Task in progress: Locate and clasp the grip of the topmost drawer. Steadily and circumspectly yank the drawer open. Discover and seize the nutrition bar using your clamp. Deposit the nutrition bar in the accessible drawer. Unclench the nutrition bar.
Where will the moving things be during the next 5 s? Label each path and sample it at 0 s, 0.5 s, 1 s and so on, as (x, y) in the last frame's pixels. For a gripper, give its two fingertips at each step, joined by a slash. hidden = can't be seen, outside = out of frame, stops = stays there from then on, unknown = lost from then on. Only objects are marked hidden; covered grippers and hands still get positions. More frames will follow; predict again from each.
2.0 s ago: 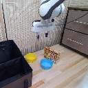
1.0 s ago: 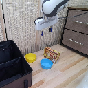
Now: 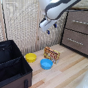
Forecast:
brown fabric drawer with silver handle: (80, 22) (80, 22) (80, 22) (80, 22) (80, 22) (80, 22) (80, 22) (80, 22) (80, 22) (77, 23) (74, 25)
gripper: (55, 28)/(49, 33) (57, 26)/(52, 33) (60, 25)/(55, 32) (66, 21)/(61, 28) (76, 19)/(70, 27) (81, 18)/(76, 26) (83, 19)/(79, 27) (82, 21)/(79, 27) (83, 22)/(82, 23) (77, 24)/(77, 25) (70, 26)/(70, 28)

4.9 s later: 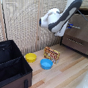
gripper: (71, 26)/(71, 27) (69, 26)/(68, 30) (67, 23)/(65, 31) (63, 22)/(61, 31) (60, 22)/(58, 30) (61, 24)/(58, 32) (63, 26)/(58, 34) (63, 29)/(57, 36) (61, 31)/(55, 36) (56, 36)/(51, 40) (52, 42)/(46, 45)

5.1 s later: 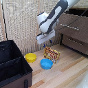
yellow and red nutrition bar box: (52, 55) (52, 55) (52, 55) (52, 53) (52, 51) (52, 45) (50, 35) (49, 23) (51, 14) (53, 6) (60, 1)
gripper: (51, 43)/(46, 46) (52, 46)/(46, 50) (54, 50)/(49, 53) (53, 51)/(50, 53) (52, 51)/(50, 52) (50, 42)/(49, 43) (49, 32)/(47, 33) (48, 20)/(45, 21) (47, 9)/(45, 10) (51, 0)/(48, 1) outside

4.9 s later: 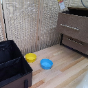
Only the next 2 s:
yellow and red nutrition bar box: (60, 1) hidden hidden hidden (81, 1)

